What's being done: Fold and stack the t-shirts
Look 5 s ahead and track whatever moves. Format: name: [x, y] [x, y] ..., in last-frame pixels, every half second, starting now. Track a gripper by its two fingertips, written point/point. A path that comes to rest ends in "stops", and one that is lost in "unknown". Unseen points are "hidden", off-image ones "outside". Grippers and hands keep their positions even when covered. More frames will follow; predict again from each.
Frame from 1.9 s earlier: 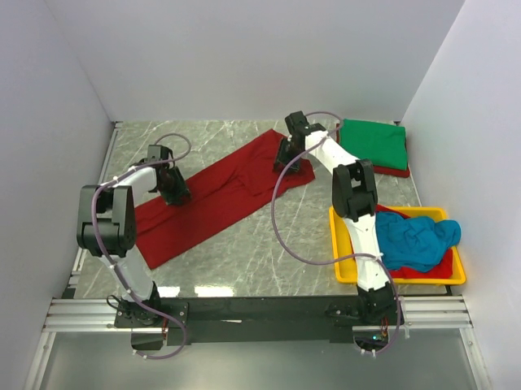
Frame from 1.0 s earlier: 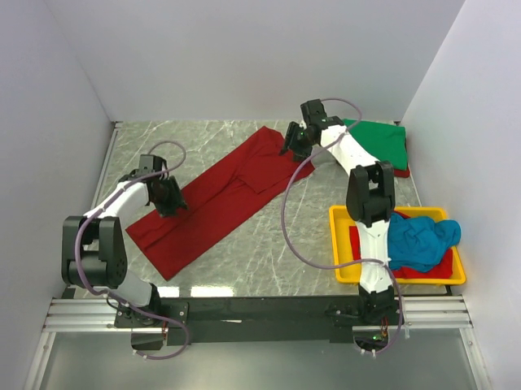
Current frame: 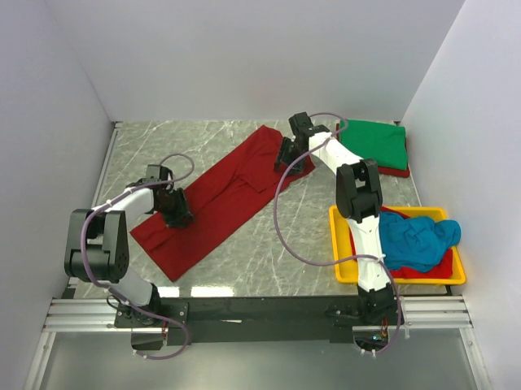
dark red t-shirt: [221, 202] [234, 203] [242, 206] [248, 209] stops
robot's left gripper: [186, 226]/[195, 221] [212, 231]/[220, 226] [228, 235]/[236, 230] [233, 241]/[242, 236] [208, 223]/[217, 217] [185, 240]/[195, 235] [176, 249]/[186, 246] [176, 256]/[185, 252] [177, 257]/[186, 253] [178, 257]/[187, 253] [183, 255]/[191, 252]
robot's right gripper: [275, 170]/[286, 175] [280, 159]/[292, 167] [285, 149]/[298, 160] [285, 144]/[298, 156] [287, 138]/[302, 150] [266, 208]/[286, 213] [249, 248]/[270, 248] [242, 287]/[260, 283] [242, 295]/[253, 292] [249, 296]/[252, 295] [263, 297]/[263, 297]

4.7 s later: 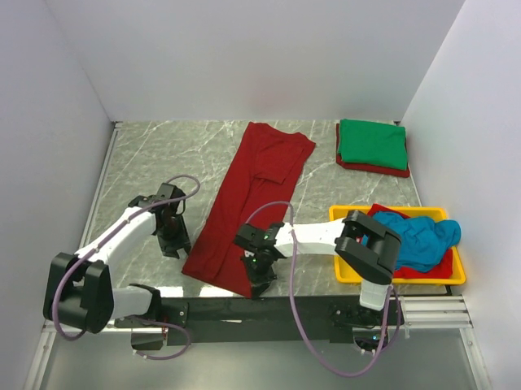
dark red t-shirt: [248, 209] [253, 210] [256, 210] [256, 210] [257, 209] [258, 207] [259, 201] [261, 191] [262, 185] [263, 179] [264, 179]
robot's left gripper: [180, 257]/[188, 254] [187, 261]/[196, 258] [197, 278]/[206, 275] [199, 280]/[208, 277] [202, 282]/[206, 281] [205, 279]/[205, 279] [207, 246]/[207, 246] [214, 221]/[214, 221] [225, 190]/[225, 190] [229, 180]/[229, 180] [230, 176]/[230, 176]
robot's right gripper: [254, 297]/[254, 297] [269, 296]/[269, 296] [278, 294]/[278, 294] [279, 294]/[279, 294] [279, 294]/[279, 294] [281, 293]/[281, 293] [277, 279]/[277, 279] [281, 244]/[281, 244] [284, 217]/[284, 217] [291, 205]/[291, 205] [292, 200]/[292, 200]

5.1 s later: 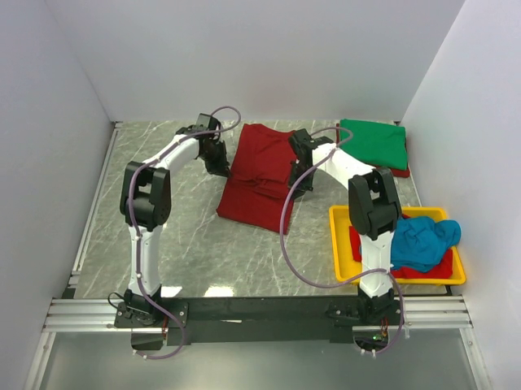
robot's left gripper: [231, 176]/[231, 176] [226, 174]/[234, 172] [217, 184]/[232, 179] [211, 203]/[227, 198] [210, 207]/[226, 202] [210, 210]/[225, 205] [212, 209]/[225, 205] [213, 215]/[221, 212] [217, 215]/[223, 213] [224, 214]/[224, 214] [222, 212]/[222, 212]
robot's right gripper: [293, 199]/[293, 199] [290, 190]/[298, 192] [289, 186]/[300, 189] [280, 227]/[291, 229] [280, 227]/[289, 230] [281, 231]/[288, 232] [284, 232]/[285, 232] stops

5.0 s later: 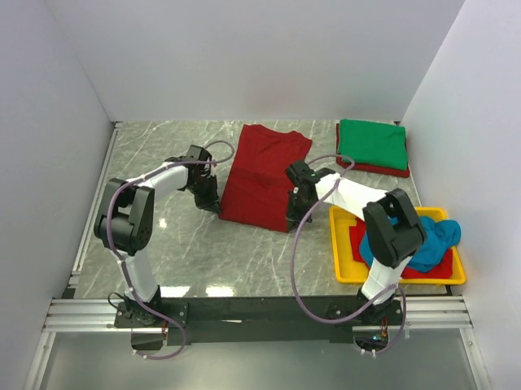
dark red t-shirt: [265, 178] [261, 187] [256, 205] [257, 203] [259, 201] [260, 198] [260, 195] [260, 193] [258, 189] stops
robot's left gripper: [221, 212]/[221, 212] [214, 215]/[214, 215] [207, 226]/[207, 226] [215, 204]/[215, 204] [229, 187]/[229, 187] [232, 175]/[232, 175] [232, 169]/[232, 169] [233, 170]/[233, 170] [231, 164]/[231, 164] [213, 163]/[228, 155] [215, 169]/[230, 162]
robot's right gripper: [288, 230]/[288, 230] [289, 234]/[289, 234] [290, 250]/[290, 250] [298, 230]/[298, 230] [305, 206]/[305, 206] [306, 190]/[306, 190] [305, 183]/[305, 183] [305, 184]/[305, 184] [302, 175]/[302, 175] [292, 169]/[310, 176] [287, 188]/[303, 197]

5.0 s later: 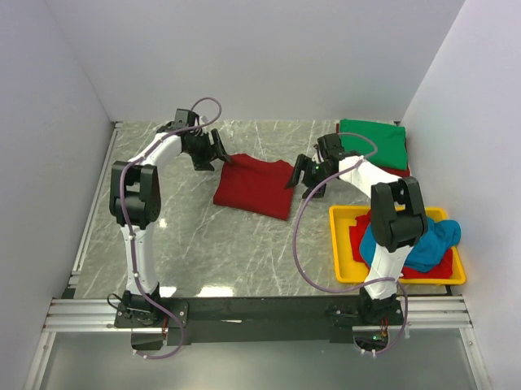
dark red t-shirt: [256, 186] [256, 186] [256, 186] [256, 186] [255, 185] [258, 180] [281, 171] [307, 164] [330, 150] [342, 139] [350, 129]
robot's left gripper: [215, 169]/[230, 162] [219, 175]/[235, 169] [222, 176]/[229, 173] [226, 177]/[226, 177] [226, 177]/[226, 177] [222, 178]/[234, 173] [212, 180]/[226, 174] [202, 190]/[217, 183] [200, 195]/[215, 187] stops
robot's right gripper: [286, 188]/[302, 196] [283, 186]/[298, 195] [283, 187]/[297, 196] [281, 191]/[293, 201] [269, 187]/[278, 194] [281, 185]/[281, 185] [302, 164]/[302, 164] [331, 156]/[331, 156] [349, 133]/[349, 133] [355, 121]/[355, 121] [362, 112]/[362, 112]

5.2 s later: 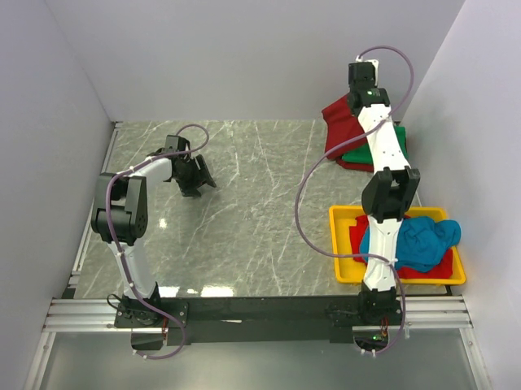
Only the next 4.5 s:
dark red t-shirt: [353, 125] [360, 121] [365, 122] [366, 128] [369, 131] [373, 132] [375, 134] [375, 136] stops
robot's left gripper: [201, 195]/[216, 186] [202, 195]/[216, 187] [202, 194]/[216, 186] [202, 195]/[217, 187] [202, 195]/[216, 188] [201, 197]/[216, 190] [199, 198]/[215, 191] [193, 190]/[209, 183] [177, 181]/[194, 174] [164, 185]/[182, 177]
robot's right gripper: [367, 112]/[367, 112] [373, 110]/[373, 110] [383, 113]/[383, 113] [384, 120]/[384, 120] [392, 123]/[392, 123] [397, 132]/[397, 132] [392, 133]/[411, 134] [390, 140]/[414, 145] [334, 151]/[359, 157] [294, 187]/[319, 190]

